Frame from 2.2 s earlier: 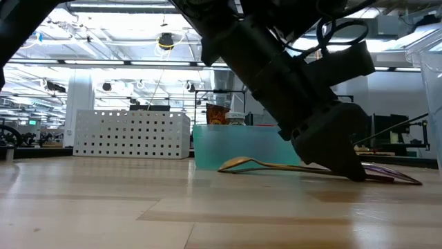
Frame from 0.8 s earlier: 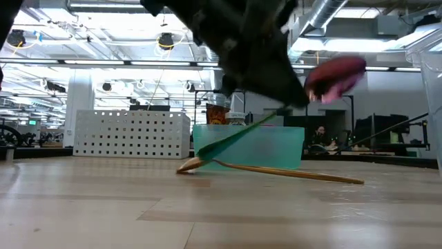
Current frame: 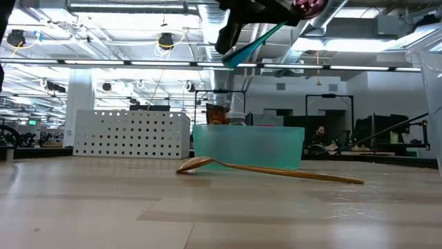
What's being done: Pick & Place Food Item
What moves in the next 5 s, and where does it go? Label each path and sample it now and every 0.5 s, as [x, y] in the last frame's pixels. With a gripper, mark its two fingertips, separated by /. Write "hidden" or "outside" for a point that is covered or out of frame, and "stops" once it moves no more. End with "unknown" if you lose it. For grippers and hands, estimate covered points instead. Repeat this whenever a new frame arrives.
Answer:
iridescent spoon: [278, 28] [284, 19] [295, 36] [304, 49] hidden hidden hidden hidden hidden hidden hidden
clear plastic container: [432, 97] [432, 97] [432, 97] [432, 97] [432, 97] [432, 97] [432, 94] [435, 86] [437, 77] [438, 73] [438, 73]
robot's left gripper: [296, 18]/[296, 18] [302, 9]/[302, 9] [298, 16]/[300, 12] [252, 31]/[260, 6] outside outside outside outside outside outside outside
robot's right gripper: outside outside/[313, 8] [309, 2]/[309, 2] [336, 16]/[336, 16] outside outside outside outside outside outside outside

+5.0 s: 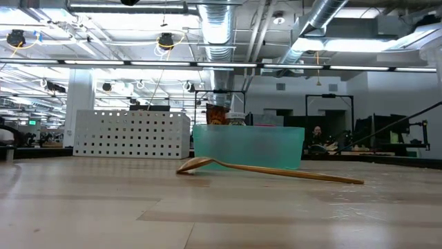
gold spoon: [270, 170] [270, 170] [270, 170] [270, 170] [270, 170] [270, 170] [270, 170] [270, 170] [266, 170] [256, 170] [254, 147]
robot's left gripper: outside outside outside outside outside outside [244, 101]/[240, 93] [237, 150]/[227, 153] [225, 171]/[213, 174] [209, 176]/[205, 177] [214, 158]/[213, 158]

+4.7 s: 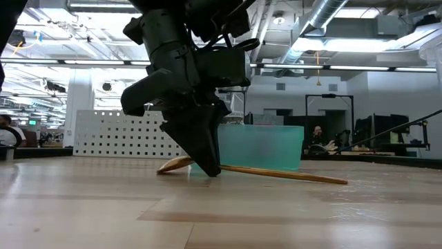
gold spoon: [252, 170] [254, 134] [235, 136] [207, 108] hidden hidden hidden hidden hidden hidden hidden
robot's left gripper: [208, 174]/[207, 175] [223, 137]/[223, 137] [205, 139]/[205, 139] [215, 131]/[215, 131] outside outside outside outside outside outside [241, 29]/outside

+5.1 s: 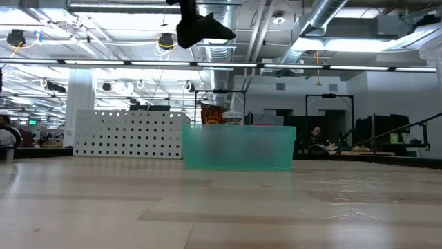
robot's left gripper: [234, 32]/outside [221, 41]/outside [223, 46]/[231, 2] [223, 45]/outside [223, 45]/outside [223, 45]/[230, 0] outside outside [124, 2]/[124, 2] [108, 35]/[108, 35] [108, 49]/[108, 49]
robot's right gripper: outside outside outside outside outside outside outside [413, 3]/[413, 3] [415, 11]/[415, 11] [414, 9]/[414, 9] [403, 2]/[403, 2]

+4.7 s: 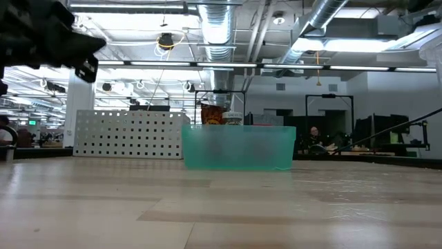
robot's left gripper: [104, 41]/[104, 41] [109, 52]/[108, 51] [112, 58]/[112, 58] [113, 66]/[113, 66] stops
robot's right gripper: [414, 9]/[414, 9] outside outside outside outside [337, 30]/[337, 30] [344, 68]/[344, 68] [344, 70]/[343, 71] stops

